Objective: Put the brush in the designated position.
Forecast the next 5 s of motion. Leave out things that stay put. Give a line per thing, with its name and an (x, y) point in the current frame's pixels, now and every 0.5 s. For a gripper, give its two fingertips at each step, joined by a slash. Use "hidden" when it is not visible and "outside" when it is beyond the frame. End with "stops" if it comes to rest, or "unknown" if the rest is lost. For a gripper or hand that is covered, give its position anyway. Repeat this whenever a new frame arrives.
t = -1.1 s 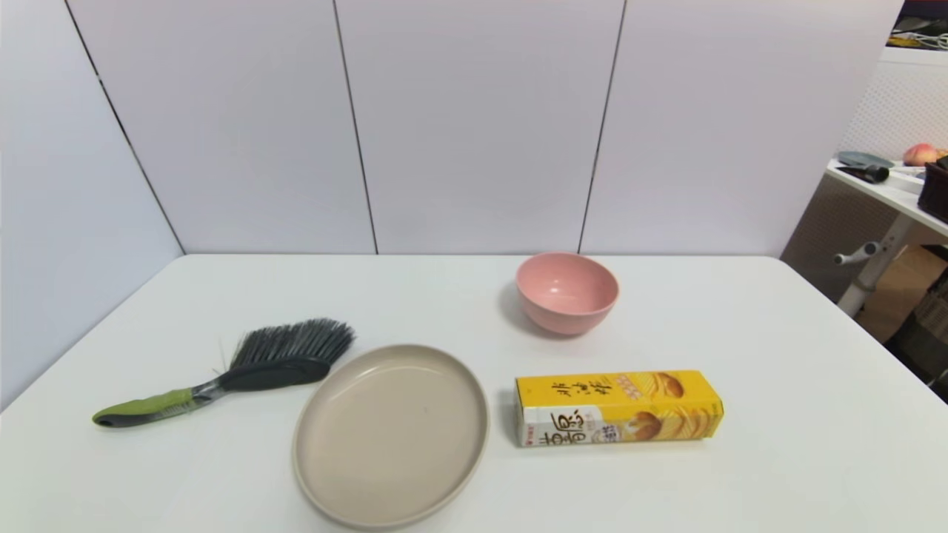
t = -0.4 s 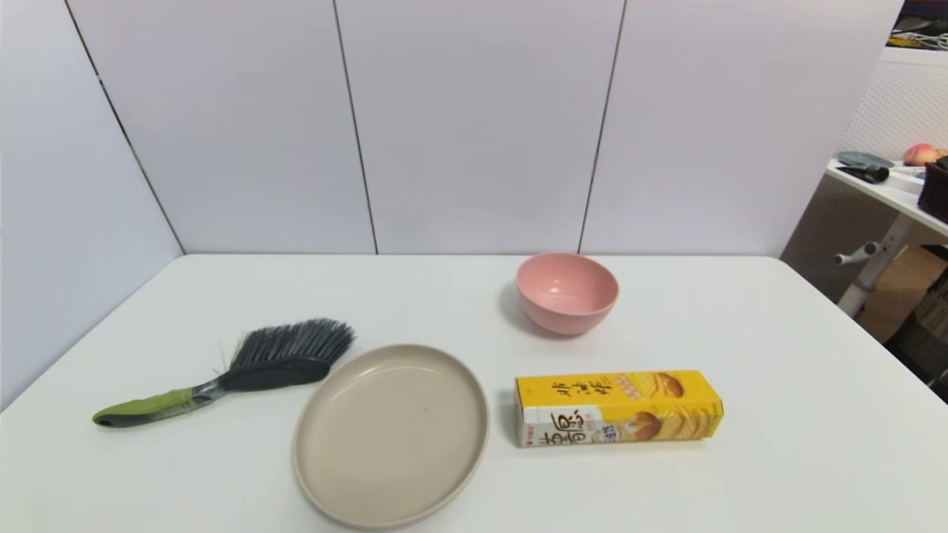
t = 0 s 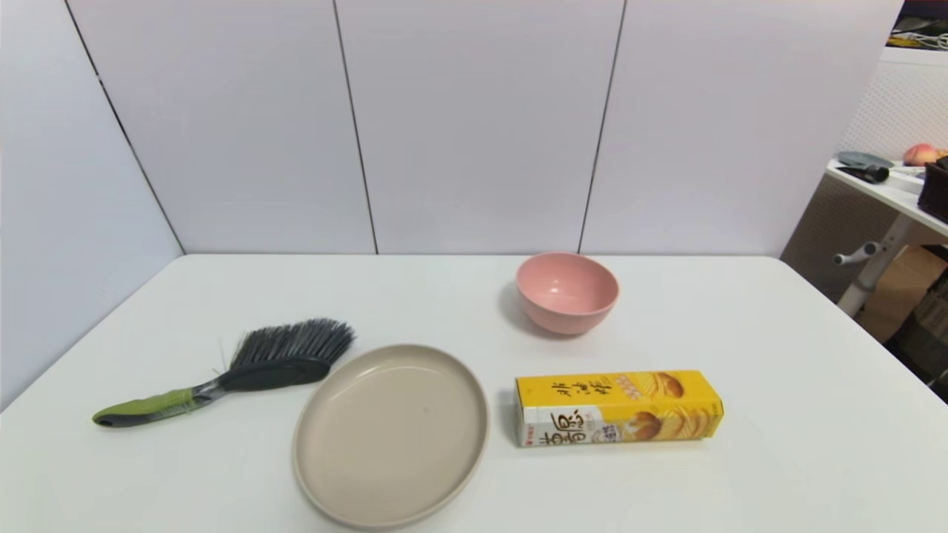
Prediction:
green-handled brush: (241, 372) (241, 372) (241, 372) (241, 372) (241, 372) (241, 372) (240, 370) (256, 347) (309, 286) (362, 226) (432, 191)
robot's left gripper: outside outside/(94, 382) (114, 237)/(169, 309) (199, 362)/(189, 443) (219, 361)/(209, 428) (228, 351)/(231, 401) (241, 355)/(246, 397) (242, 372)/(244, 382) (245, 341)/(246, 348) (308, 244)/(310, 250) (429, 197)/(433, 203)

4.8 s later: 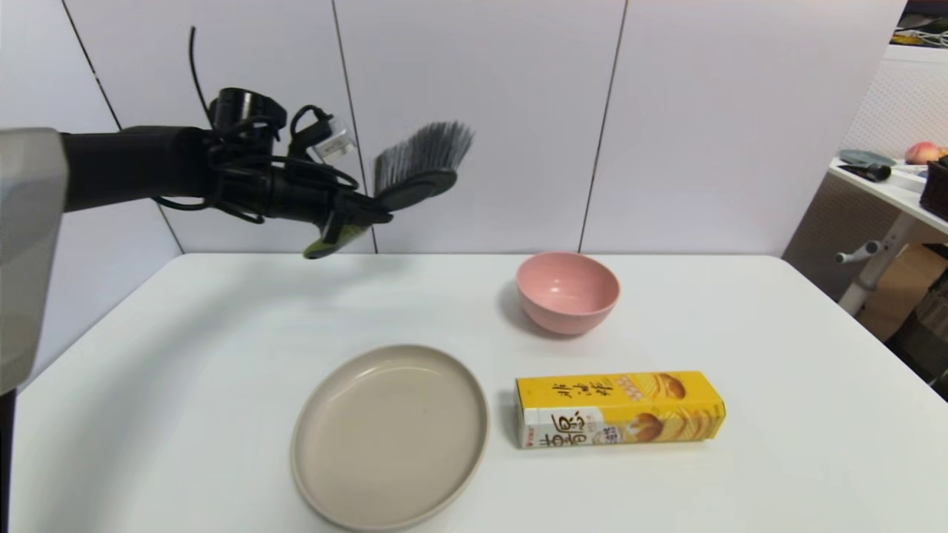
green-handled brush: (394, 190) (489, 193) (515, 222) (526, 251) (538, 267) (545, 275) stops
robot's left gripper: (383, 212)/(386, 218) (487, 204)/(492, 209) (519, 247)/(525, 252) (505, 241)/(523, 255) (495, 230)/(524, 255) (403, 222)/(429, 263) (187, 353)/(234, 413) outside/(112, 504) outside outside outside

